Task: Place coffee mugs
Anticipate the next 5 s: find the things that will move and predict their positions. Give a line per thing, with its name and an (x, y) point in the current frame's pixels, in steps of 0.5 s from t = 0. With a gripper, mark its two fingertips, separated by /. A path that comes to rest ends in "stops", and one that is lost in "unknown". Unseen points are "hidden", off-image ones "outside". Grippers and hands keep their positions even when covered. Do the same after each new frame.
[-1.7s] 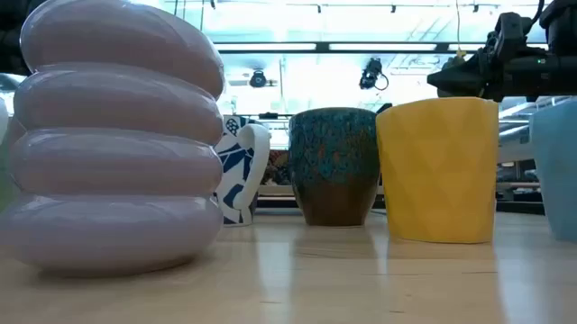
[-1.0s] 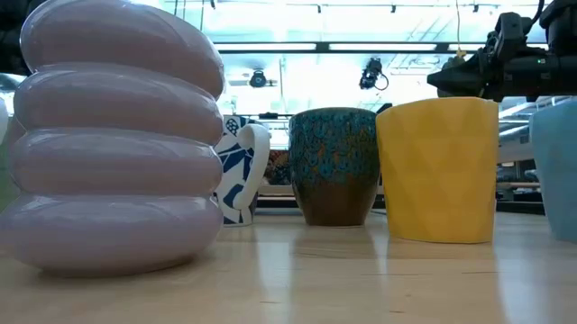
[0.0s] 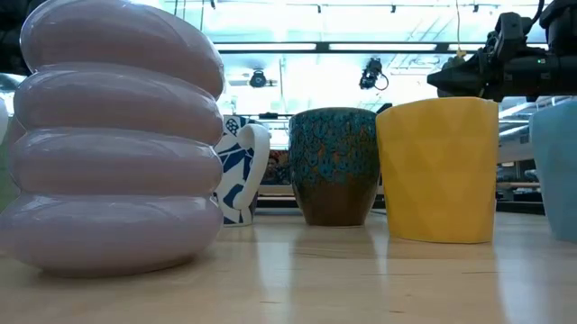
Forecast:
teal and brown glazed mug: (334, 166) (334, 166) (334, 166) (334, 166) (334, 166) (334, 166) (334, 166) (334, 166) (334, 166) (332, 156) (326, 132)
robot's left gripper: (150, 67)/(150, 66) (150, 67)/(150, 66) (151, 60)/(151, 59) (152, 49)/(152, 48) outside (137, 12)/(136, 11) (148, 23)/(148, 22) stops
robot's right gripper: (426, 80)/(426, 80) (426, 80)/(426, 80) (426, 80)/(426, 80) (426, 78)/(426, 78) (413, 29)/(413, 29) (352, 38)/(352, 38) (354, 56)/(354, 58) (349, 60)/(337, 69) (365, 127)/(353, 129) (354, 149)/(352, 149) (357, 108)/(354, 108)

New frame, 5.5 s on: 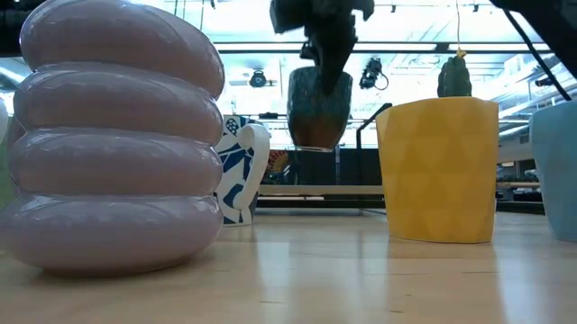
teal and brown glazed mug: (319, 108) (323, 131) (331, 149) (336, 156) (339, 157) stops
robot's left gripper: (149, 27)/(149, 26) (150, 31)/(150, 30) (150, 31)/(150, 30) (150, 31)/(150, 31) (150, 31)/(150, 30) (150, 31)/(150, 30) (150, 31)/(150, 30) (150, 31)/(150, 30) (150, 33)/(150, 32) outside outside
robot's right gripper: (329, 93)/(327, 94) (328, 120)/(327, 121) (333, 136)/(332, 137) (341, 148)/(340, 148) (345, 148)/(343, 148) (348, 146)/(345, 147) (347, 145)/(343, 145) (338, 128)/(334, 128) (322, 74)/(320, 80) (322, 50)/(315, 62) (375, 65)/(361, 74)

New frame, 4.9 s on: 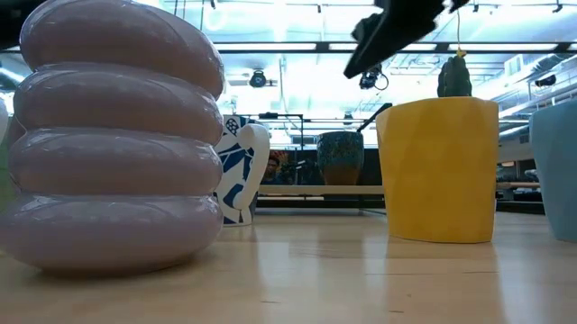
yellow faceted mug: (438, 169) (438, 169) (438, 169) (438, 169) (435, 160) (358, 89) (318, 88) (294, 98) (283, 119) (290, 149) (293, 159)
robot's left gripper: outside outside outside outside outside (180, 35)/(179, 34) (180, 22)/(179, 21) (183, 20)/(183, 19) (189, 37)/(189, 36) stops
robot's right gripper: (363, 65)/(351, 74) (416, 61)/(394, 76) (433, 54)/(407, 78) (474, 103)/(448, 117) (473, 171)/(468, 170) (380, 82)/(377, 83) (313, 104)/(312, 105) (282, 102)/(281, 102) (285, 125)/(284, 125) (293, 153)/(292, 153) (296, 157)/(295, 157)

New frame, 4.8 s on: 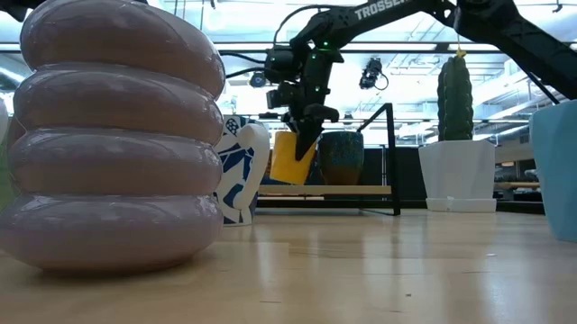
robot's left gripper: (191, 37)/(191, 36) (191, 37)/(191, 36) (216, 67)/(217, 67) (243, 97)/(243, 97) (260, 145)/(261, 145) (278, 160)/(278, 160) (281, 159)/(281, 159) (281, 153)/(282, 153) (276, 142)/(277, 142) (269, 149)/(269, 149) (277, 145)/(277, 145)
robot's right gripper: (296, 157)/(295, 157) (298, 157)/(295, 157) (304, 107)/(300, 109) (318, 76)/(317, 80) (338, 59)/(338, 64) (344, 54)/(344, 58) (344, 53)/(345, 58) (357, 64)/(357, 70) (370, 92)/(370, 96) stops

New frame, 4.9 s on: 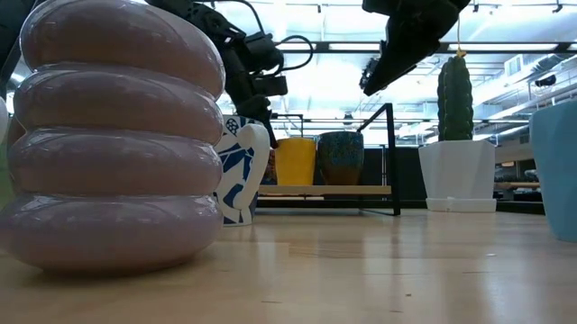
pink ribbed bubble mug: (114, 137) (114, 137) (114, 137) (114, 137) (114, 137) (114, 137) (114, 137) (124, 136) (175, 125) (230, 113) (274, 104)
robot's left gripper: (277, 145)/(277, 145) (260, 143)/(260, 143) (216, 101)/(215, 100) (193, 36)/(192, 34) outside outside (200, 14)/outside (207, 124)/(261, 108) (257, 78)/(271, 70) outside (313, 59)/(313, 57)
robot's right gripper: (369, 89)/(367, 93) (369, 91)/(367, 95) (371, 95)/(366, 96) (366, 94)/(363, 94) (374, 88)/(370, 88) (381, 85)/(373, 84) (386, 83)/(377, 82) (402, 47)/(392, 51) (405, 49)/(395, 53) (410, 45)/(400, 49) (419, 30)/(410, 37)

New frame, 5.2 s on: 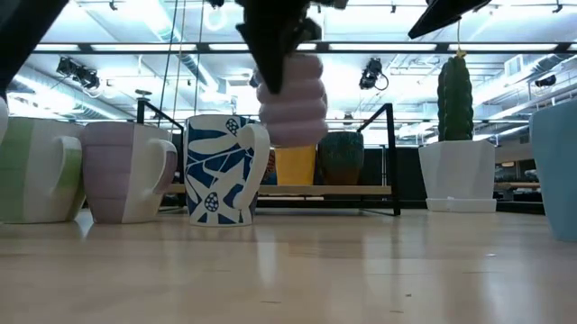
pink ribbed bubble mug: (291, 100) (280, 108) (269, 81) (253, 111) (238, 140) hidden (250, 157) stops
robot's left gripper: (283, 91)/(281, 90) (274, 97)/(273, 96) (262, 71)/(261, 69) (222, 120)/(222, 120) (246, 130)/(246, 130) (243, 149)/(243, 149) (250, 148)/(250, 147) (258, 146)/(257, 145) (260, 146)/(259, 146) (259, 144)/(256, 146) (255, 99)/(251, 96)
robot's right gripper: (418, 29)/(410, 36) (432, 36)/(426, 43) (427, 34)/(423, 40) (414, 23)/(412, 29) (409, 32)/(408, 37) (407, 29)/(406, 34) (407, 29)/(406, 35) (408, 29)/(406, 35) (408, 29)/(406, 35) (408, 30)/(406, 35) (403, 55)/(403, 59)

